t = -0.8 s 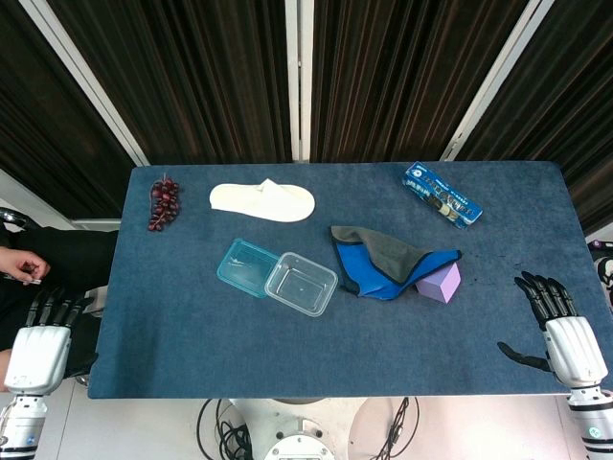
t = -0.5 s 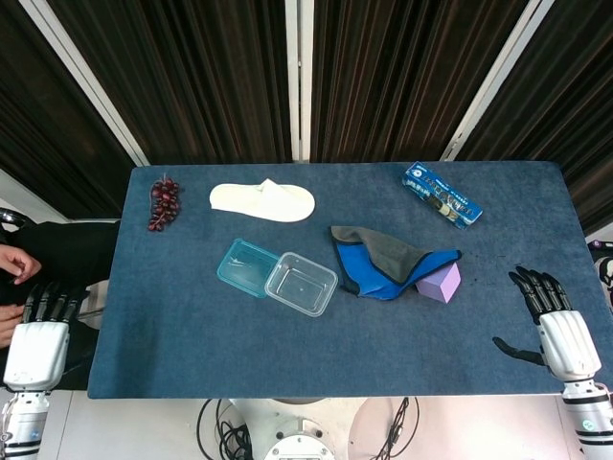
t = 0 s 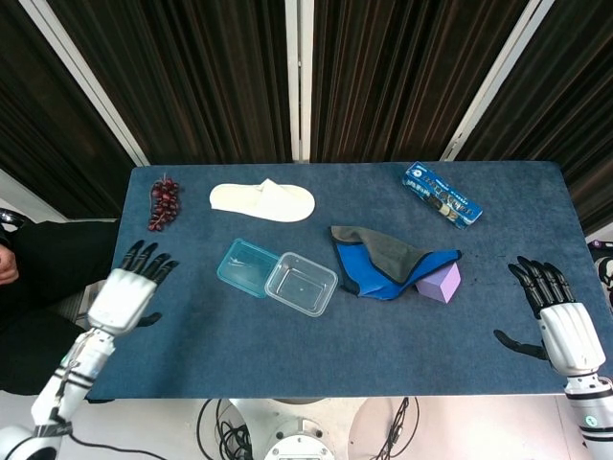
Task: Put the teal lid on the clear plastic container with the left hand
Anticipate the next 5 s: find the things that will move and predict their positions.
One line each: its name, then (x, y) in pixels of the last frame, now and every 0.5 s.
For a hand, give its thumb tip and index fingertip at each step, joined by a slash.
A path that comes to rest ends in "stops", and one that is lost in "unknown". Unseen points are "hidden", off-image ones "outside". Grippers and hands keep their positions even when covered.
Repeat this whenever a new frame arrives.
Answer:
teal plastic lid: (251, 268) (251, 268) (251, 268) (251, 268) (252, 266) (261, 258) (276, 260) (299, 282) (305, 285) stops
left robot hand: (160, 314)/(177, 263) (219, 287)/(257, 243) (230, 283)/(264, 248) (234, 281)/(264, 246) (234, 279)/(265, 243) (239, 272)/(272, 233) (251, 275)/(286, 233) (276, 295)/(312, 255) (284, 298)/(317, 259) stops
right robot hand: (494, 332)/(509, 265) (502, 337)/(521, 272) (500, 337)/(519, 273) (502, 338)/(522, 273) (502, 338)/(522, 273) (504, 339)/(525, 275) stops

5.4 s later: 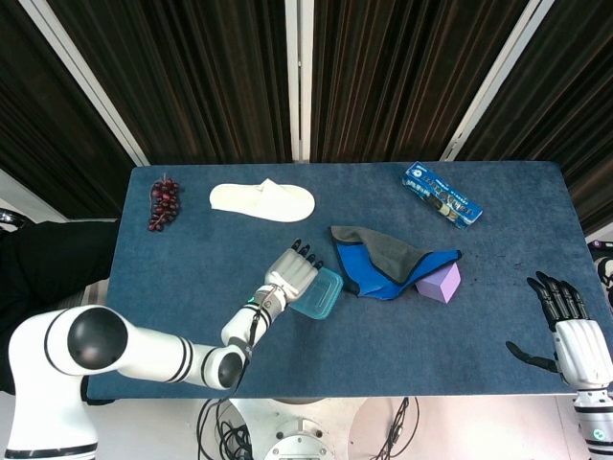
left robot hand: (289, 300)/(322, 263) (289, 300)/(321, 263) (287, 301)/(321, 261) (284, 308)/(318, 271) (279, 319)/(313, 284) (280, 319)/(313, 284) (267, 323)/(303, 285) (250, 333)/(283, 293) (260, 335)/(296, 298) (278, 340)/(314, 307) (281, 338)/(316, 302)

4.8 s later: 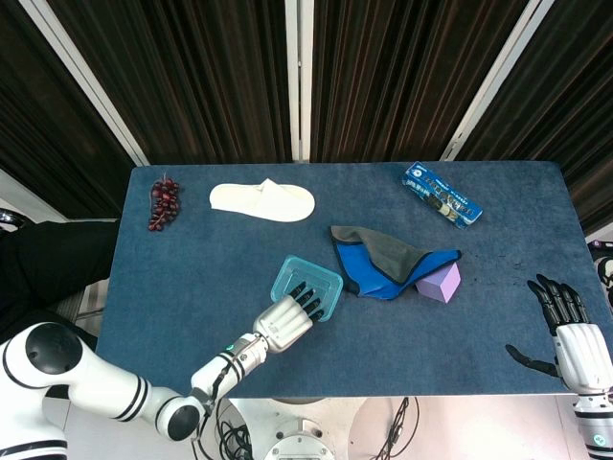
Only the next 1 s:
left robot hand: (288, 342)/(323, 312) (269, 333)/(306, 287) (158, 286)/(156, 226)

